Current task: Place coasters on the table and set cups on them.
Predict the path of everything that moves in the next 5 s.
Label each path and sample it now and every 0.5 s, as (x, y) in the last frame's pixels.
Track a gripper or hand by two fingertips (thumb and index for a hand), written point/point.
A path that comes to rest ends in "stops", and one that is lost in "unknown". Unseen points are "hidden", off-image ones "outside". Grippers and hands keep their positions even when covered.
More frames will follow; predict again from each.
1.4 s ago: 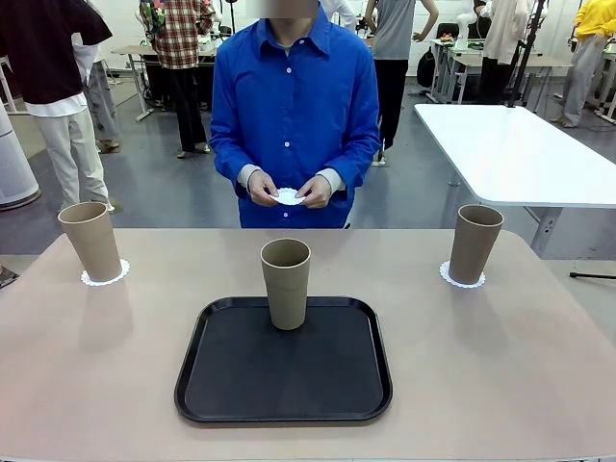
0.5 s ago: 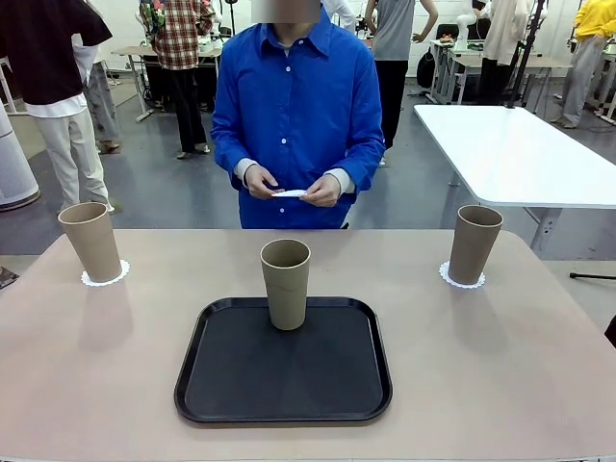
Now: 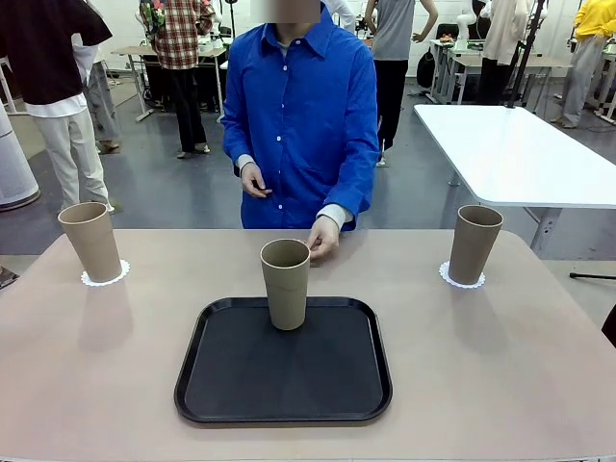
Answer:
hand on the left: (264, 188)/(271, 192) (262, 192)/(269, 196) (261, 197)/(267, 200) (259, 201)/(265, 203) (256, 203)/(263, 204) (245, 231)/(242, 240) outside outside outside outside outside
robot's left gripper: outside outside outside outside outside outside outside (74, 225)/(86, 204) (148, 260)/(148, 230) (153, 293)/(157, 260) (154, 288)/(158, 256)

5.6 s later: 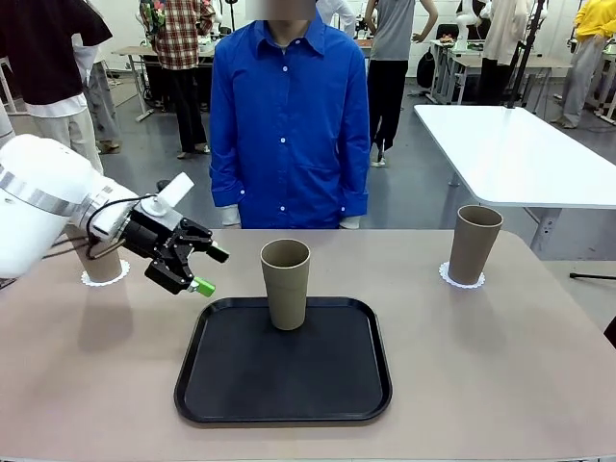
robot's left gripper: (212, 292)/(226, 260) (206, 291)/(215, 261) (216, 307)/(224, 274) (217, 306)/(225, 274) (239, 309)/(245, 282) (264, 311)/(272, 285) (273, 309)/(281, 284) (283, 318)/(292, 292) (292, 323)/(301, 295) (306, 310)/(307, 307) (298, 319)/(305, 295)

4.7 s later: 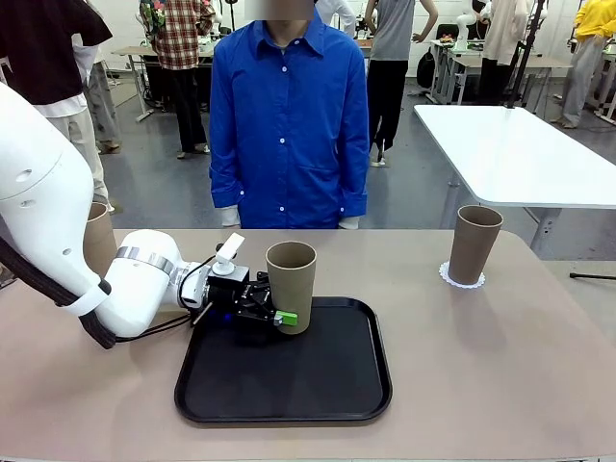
tall brown cup: (291, 287) (291, 276) (292, 250) (292, 219) (293, 211) (293, 217) (293, 223) (288, 228) (286, 231) stops
robot's left gripper: (303, 312)/(306, 304) (297, 314)/(303, 290) (297, 267)/(303, 242) (299, 258)/(303, 234) (299, 231)/(299, 213) (301, 247)/(301, 230) (299, 250)/(299, 234) (295, 254)/(296, 239) (293, 259)/(297, 243) stops

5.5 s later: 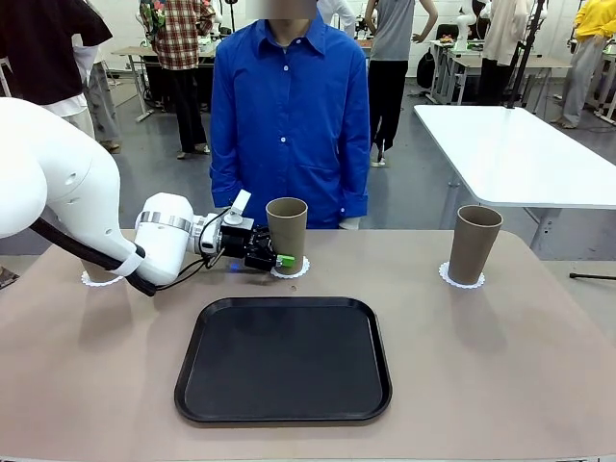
robot's left gripper: (295, 262)/(298, 241) (292, 261)/(296, 239) (288, 262)/(292, 240) (274, 260)/(279, 235) (254, 268)/(262, 240) (221, 249)/(224, 221) (207, 222)/(202, 198) (207, 224)/(202, 200) (206, 223)/(201, 199) (128, 231)/(113, 207) (61, 270)/(35, 257)

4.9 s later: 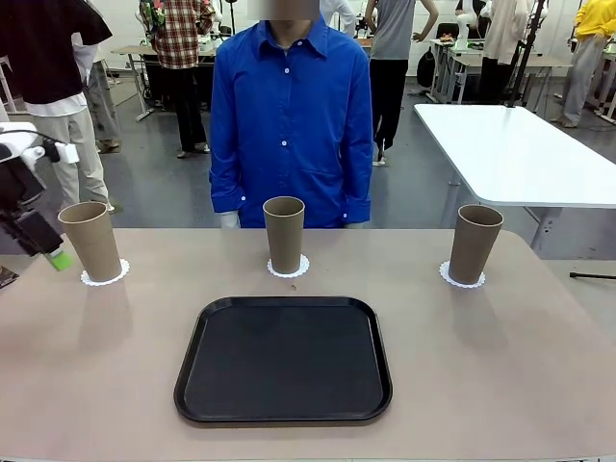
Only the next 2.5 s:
robot's left gripper: (67, 264)/(44, 250) (60, 275)/(32, 264) (33, 254)/(19, 258) outside outside outside

